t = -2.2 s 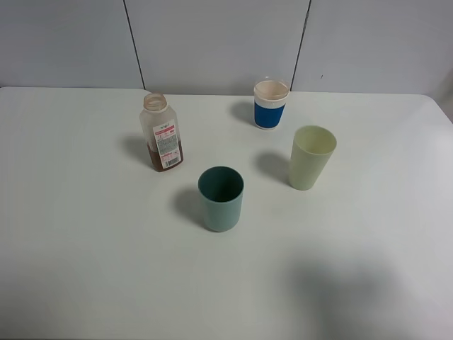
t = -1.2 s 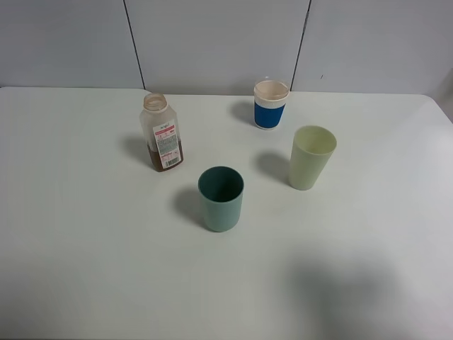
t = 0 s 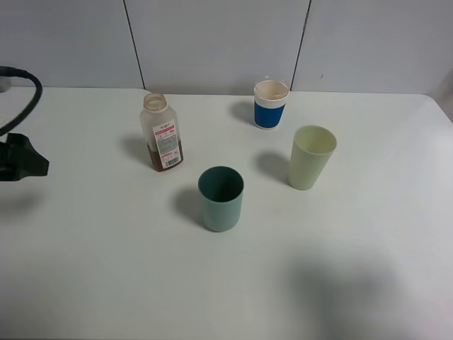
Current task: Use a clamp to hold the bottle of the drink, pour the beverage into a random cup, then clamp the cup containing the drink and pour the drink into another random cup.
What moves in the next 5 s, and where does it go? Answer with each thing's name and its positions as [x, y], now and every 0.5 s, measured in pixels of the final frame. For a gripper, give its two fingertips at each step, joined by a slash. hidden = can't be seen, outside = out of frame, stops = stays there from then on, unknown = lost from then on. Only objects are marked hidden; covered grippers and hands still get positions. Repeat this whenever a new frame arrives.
clear plastic drink bottle: [161, 134] [161, 134] [161, 134] [161, 134] [161, 134] [160, 133] [158, 132] [155, 130] [149, 126] [108, 123] [100, 124]
left gripper: [48, 169]/[47, 162] [93, 182]/[85, 170] [118, 193]/[84, 164] [137, 179]/[99, 148] [150, 168]/[114, 138] [157, 161]/[126, 134] [164, 153]/[136, 132] [169, 147]/[144, 130] [163, 143]/[137, 127] [123, 143]/[91, 132] [110, 147]/[79, 133]

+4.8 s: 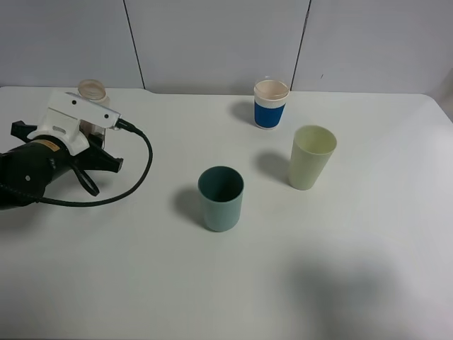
clear plastic drink bottle: [93, 119] [112, 131] [133, 149] [156, 142] [170, 140] [174, 136] [178, 132] [182, 127] [182, 124] stops
left gripper: [106, 140]/[74, 133] [116, 156]/[86, 133] [131, 172]/[108, 139] [140, 163]/[130, 125] [147, 155]/[147, 121] [150, 150]/[154, 117] [152, 145]/[160, 115] [156, 137]/[165, 108] [154, 132]/[165, 103] [151, 128]/[163, 99] [151, 128]/[164, 99]

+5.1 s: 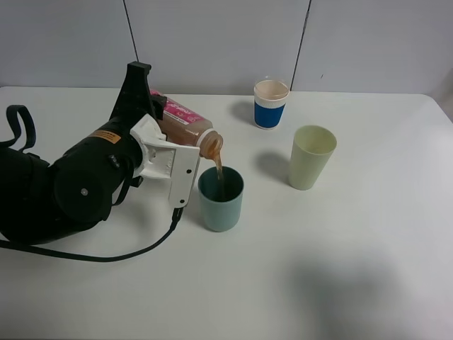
clear plastic drink bottle: [180, 122] [180, 122] [180, 121] [180, 121] [180, 120] [179, 119] [181, 115] [183, 109] [185, 104] [189, 102] [179, 98]
left gripper: [151, 127]/[164, 99] [151, 127]/[164, 99] [151, 125]/[164, 97] [150, 124]/[164, 96] [149, 122]/[163, 95] [148, 120]/[163, 93] [150, 113]/[168, 87] [152, 104]/[175, 79] [155, 95]/[182, 71] [158, 93]/[186, 70] [164, 109]/[159, 77]

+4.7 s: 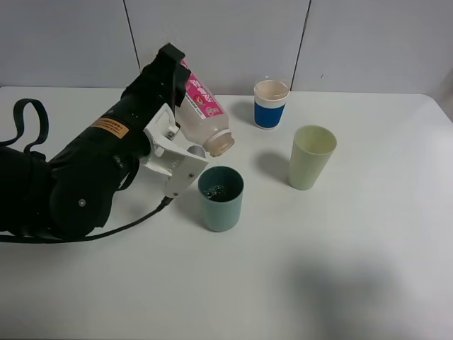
clear plastic drink bottle: [191, 102] [172, 96] [132, 62] [99, 69] [96, 93] [114, 127] [118, 130] stops
left gripper: [159, 93]/[187, 71] [167, 118]/[143, 81] [149, 88]/[119, 72] [118, 93]/[89, 76] [115, 113]/[87, 97] [131, 142]/[104, 127] [134, 147]/[108, 130] stops

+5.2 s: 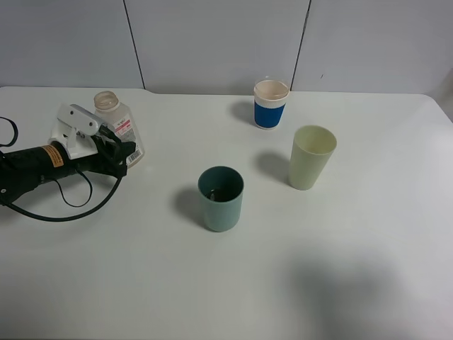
left gripper: [136, 147]/[110, 130] [143, 152]/[103, 126] [117, 138]/[71, 113] [48, 84]/[20, 64] outside outside outside outside outside outside outside

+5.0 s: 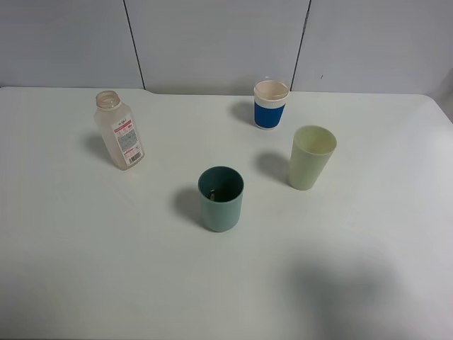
right gripper: outside outside outside outside outside outside [386, 86]/[389, 76] [317, 99]/[345, 79] [233, 123]/[288, 88] [204, 157]/[258, 111] [200, 182]/[252, 135]

